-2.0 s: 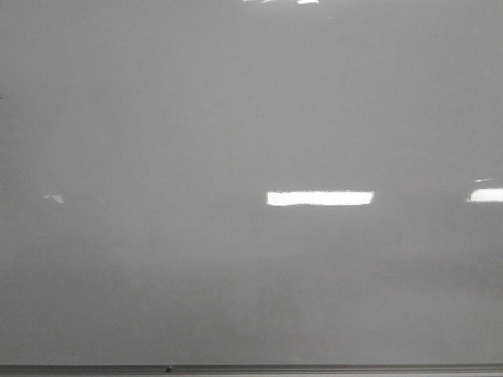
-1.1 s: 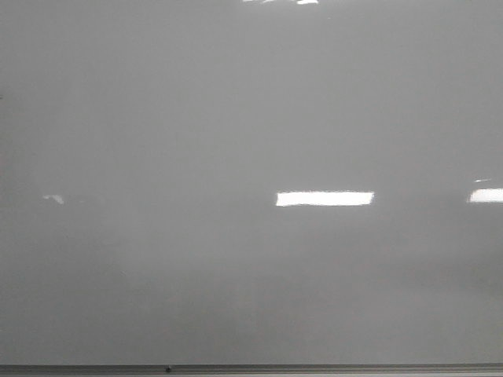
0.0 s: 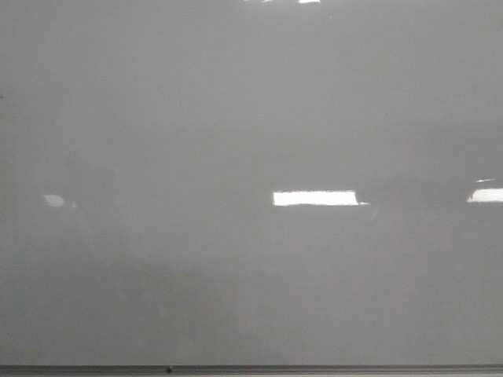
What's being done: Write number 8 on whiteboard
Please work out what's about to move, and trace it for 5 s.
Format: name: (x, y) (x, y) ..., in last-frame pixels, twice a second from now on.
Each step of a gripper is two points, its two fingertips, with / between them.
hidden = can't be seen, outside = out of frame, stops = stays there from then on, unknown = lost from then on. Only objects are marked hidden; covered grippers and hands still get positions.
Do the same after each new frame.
whiteboard marker with taped red magnet: hidden hidden hidden hidden hidden hidden (1, 59) (73, 70) (126, 82) (130, 86) (138, 78)
robot's left gripper: outside outside outside outside outside/(14, 176) outside/(5, 189) outside (87, 134)/(86, 137) (135, 167)/(127, 175) (133, 168)/(125, 175) (142, 159)/(134, 169)
robot's right gripper: outside outside outside outside outside outside outside outside outside (137, 15)/(191, 35) (161, 40)/(178, 46)

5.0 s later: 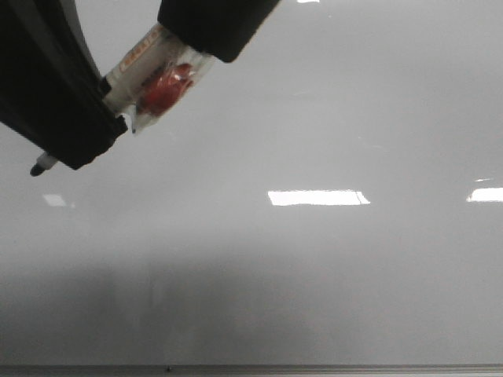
whiteboard marker with taped red magnet: (138, 78) (222, 79) (225, 77) (216, 104) (254, 175) (237, 249) (214, 180) (220, 96) (160, 22) (50, 13) (12, 9)
robot's left gripper: (143, 157)/(135, 168) (76, 150)/(71, 164) outside outside outside outside outside outside outside outside (13, 46)/(0, 62)
robot's right gripper: (160, 39)/(177, 45) (242, 52)/(254, 53) (239, 65)/(253, 63) (230, 103)/(244, 100) (264, 170)/(277, 166) (244, 269)/(257, 260) (248, 180)/(262, 176) (235, 117)/(249, 114) (203, 19)/(210, 12) outside outside

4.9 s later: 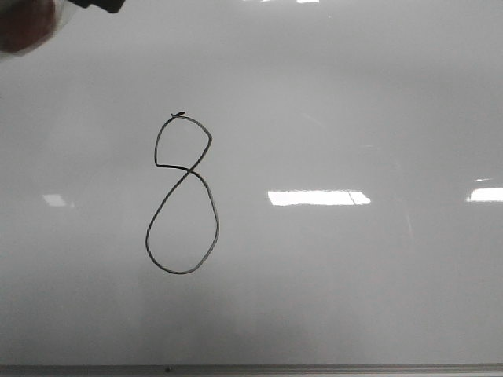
whiteboard marker with taped red magnet: (12, 8) (11, 13) (11, 19) hidden hidden hidden hidden hidden hidden hidden hidden
robot's left gripper: (18, 40)/(0, 62) (9, 47)/(0, 58) (3, 70)/(1, 78) outside outside outside outside outside (2, 148)/(11, 146) (2, 149)/(16, 147) outside/(10, 117)

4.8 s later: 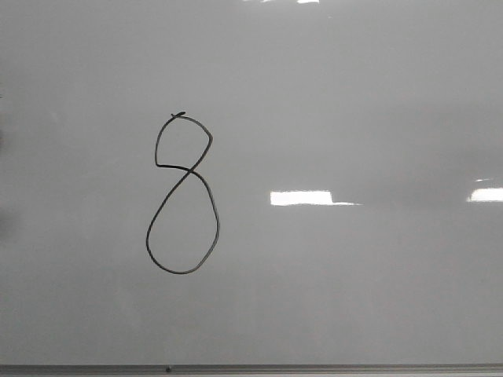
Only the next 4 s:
robot's left gripper: outside/(20, 131) outside outside stops

